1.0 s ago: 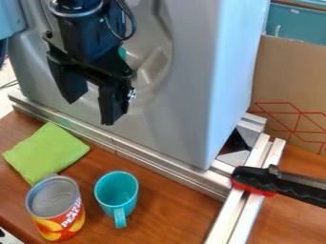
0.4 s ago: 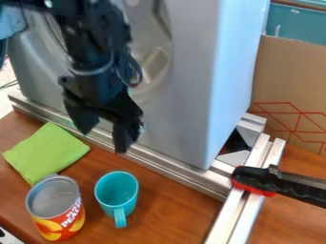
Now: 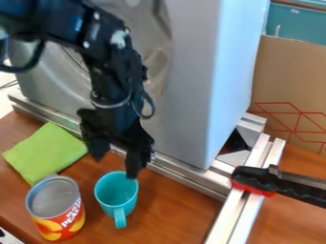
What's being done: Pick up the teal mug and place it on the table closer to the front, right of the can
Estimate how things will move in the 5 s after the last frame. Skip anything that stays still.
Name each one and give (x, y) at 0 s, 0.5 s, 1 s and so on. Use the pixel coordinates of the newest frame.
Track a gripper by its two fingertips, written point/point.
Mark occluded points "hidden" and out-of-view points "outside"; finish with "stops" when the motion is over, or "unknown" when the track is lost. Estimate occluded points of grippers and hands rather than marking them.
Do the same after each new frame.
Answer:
teal mug with handle: (117, 198) (117, 198) (117, 198) (117, 198) (114, 192) (103, 175) (110, 204) (120, 236) (117, 242) (119, 242) (121, 242)
black robot gripper: (98, 160)/(131, 178) (111, 180)/(145, 194) (119, 190)/(146, 200) (125, 198)/(144, 204) (125, 196)/(138, 201) (115, 181)/(125, 187) (120, 211)/(131, 215) (129, 242)/(140, 242) (123, 242)/(139, 242) (119, 242)/(145, 242) (110, 242)/(145, 242)

